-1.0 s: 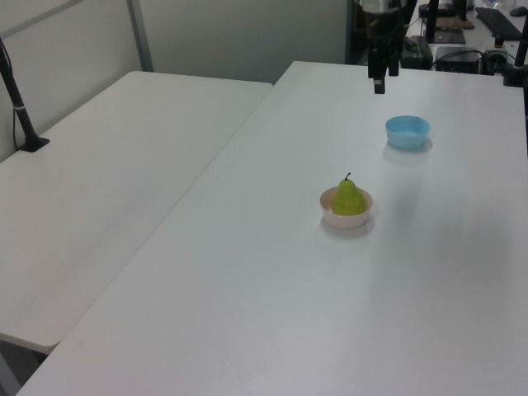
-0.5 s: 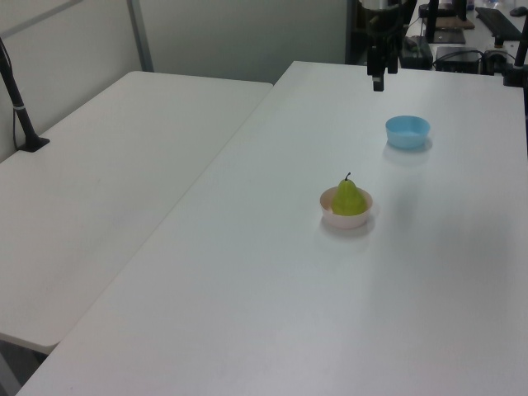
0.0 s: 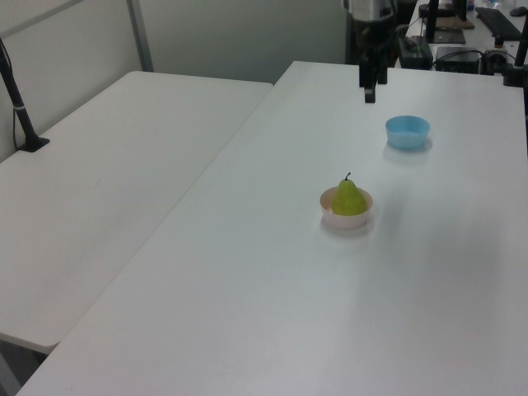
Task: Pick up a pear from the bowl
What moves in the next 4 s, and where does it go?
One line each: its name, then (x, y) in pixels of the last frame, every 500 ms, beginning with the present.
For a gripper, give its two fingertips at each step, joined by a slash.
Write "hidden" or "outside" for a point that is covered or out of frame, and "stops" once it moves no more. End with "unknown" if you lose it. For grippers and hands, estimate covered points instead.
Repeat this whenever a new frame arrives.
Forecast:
green pear: (349, 200) (349, 200) (348, 202) (347, 202) (343, 157) (362, 106) (351, 144) (348, 155) (347, 156)
gripper: (383, 85)/(371, 102) (351, 149)/(346, 169) (353, 191)/(350, 213) (349, 198)/(347, 214) (345, 157)/(342, 171) (365, 103)/(361, 113) (353, 141)/(349, 152) (352, 139)/(346, 157) (396, 59)/(386, 74)

